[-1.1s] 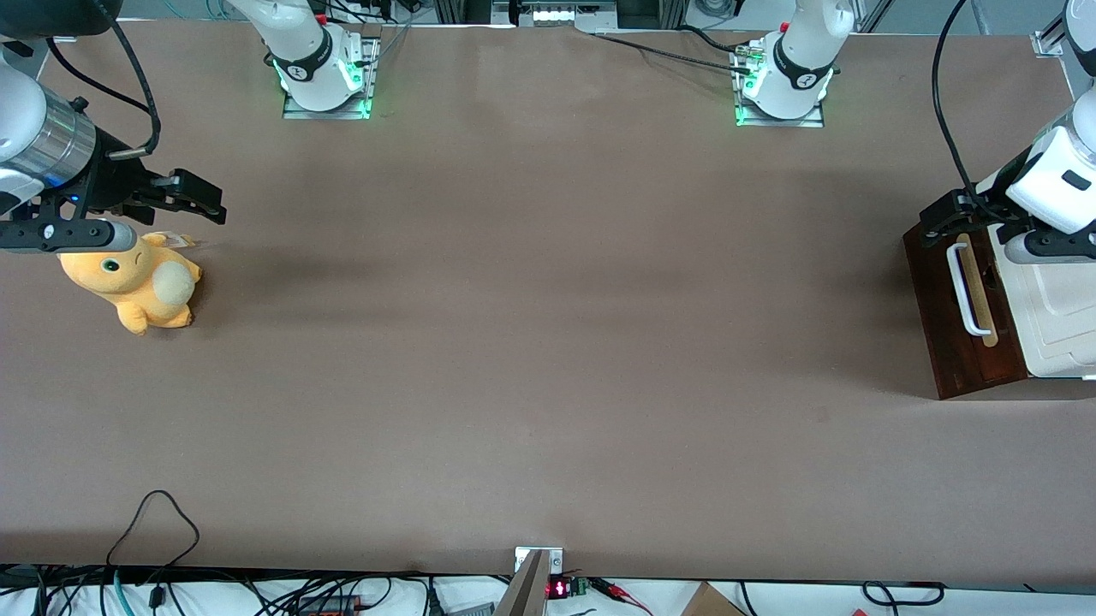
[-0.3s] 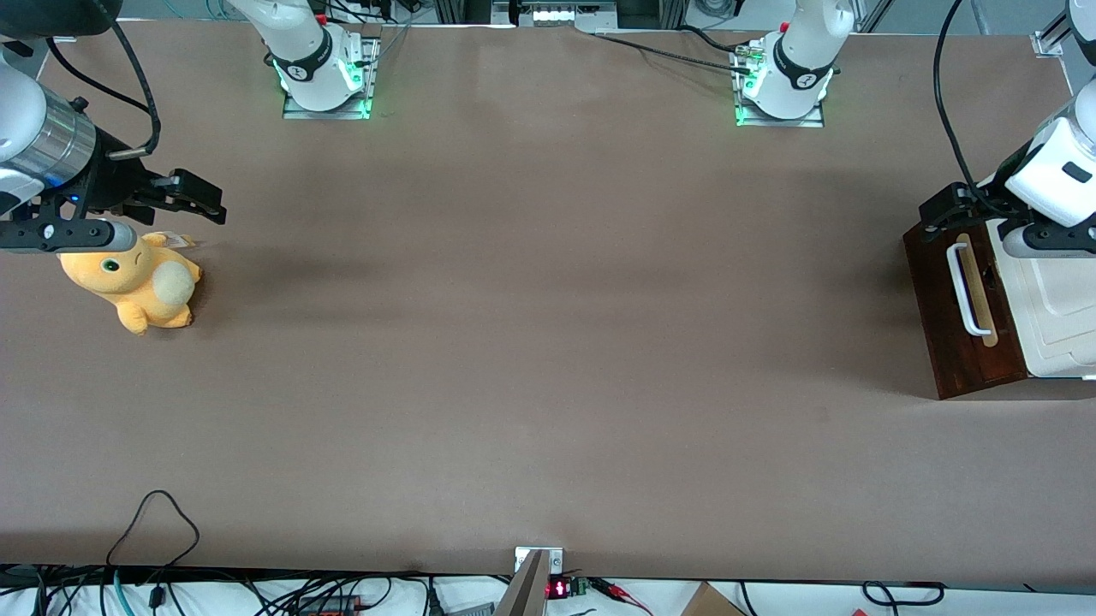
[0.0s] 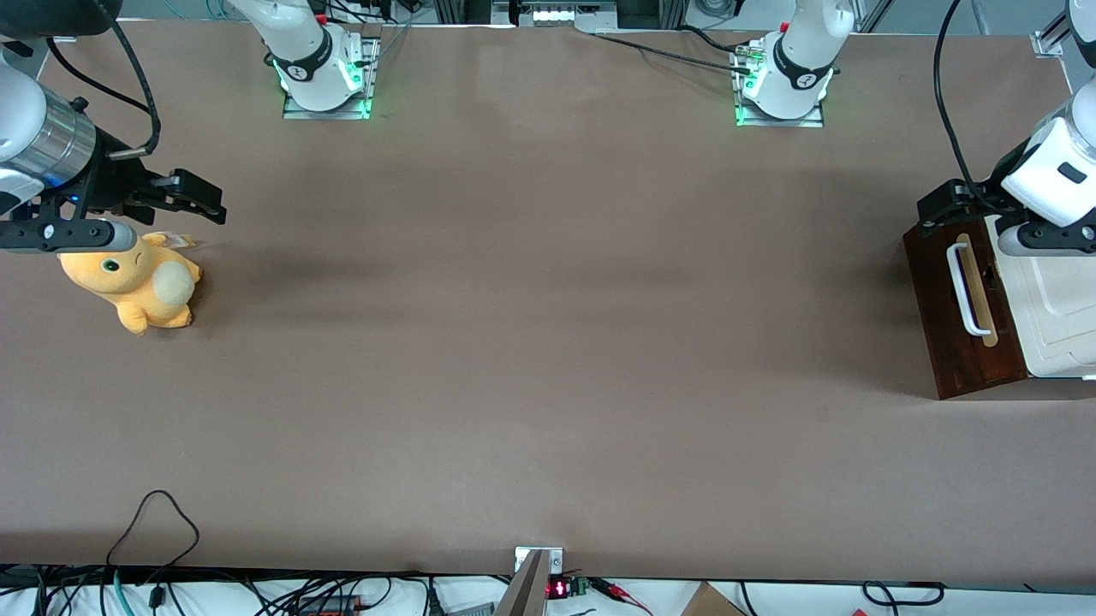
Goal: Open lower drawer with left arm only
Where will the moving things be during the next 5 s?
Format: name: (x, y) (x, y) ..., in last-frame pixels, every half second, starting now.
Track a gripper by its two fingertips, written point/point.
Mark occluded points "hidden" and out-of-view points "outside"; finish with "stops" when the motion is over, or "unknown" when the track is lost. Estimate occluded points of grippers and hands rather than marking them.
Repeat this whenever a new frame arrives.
gripper: (924, 230)/(995, 229) (930, 229)/(1001, 231) (942, 228)/(1023, 219) (910, 232)/(974, 215) (897, 241)/(944, 233) (923, 267)/(967, 263) (934, 281)/(977, 275) (941, 284)/(979, 278) (954, 284)/(982, 279) (959, 283)/(979, 280) (963, 282)/(978, 280)

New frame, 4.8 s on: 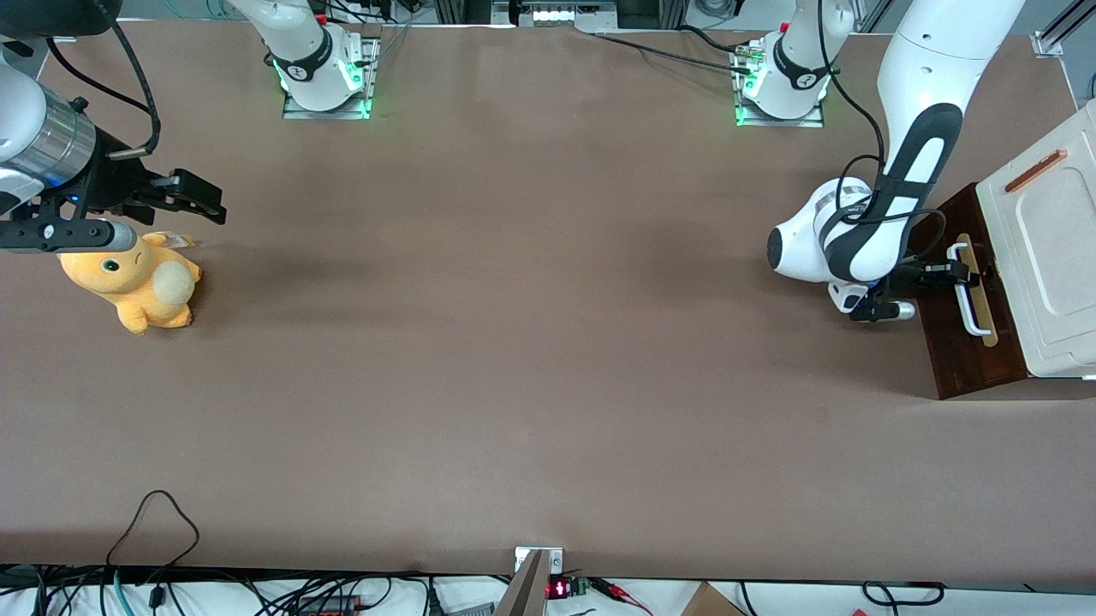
wooden drawer with white handle: (1024, 286) (1024, 286) (998, 288) (970, 291) (954, 293) stops
gripper: (962, 282)/(979, 280) (965, 282)/(975, 280) (954, 285)/(964, 283) (912, 289)/(921, 288) (878, 298)/(895, 296) (840, 299)/(889, 291) (837, 273)/(902, 266) (887, 234)/(956, 231) (913, 223)/(983, 224) stops

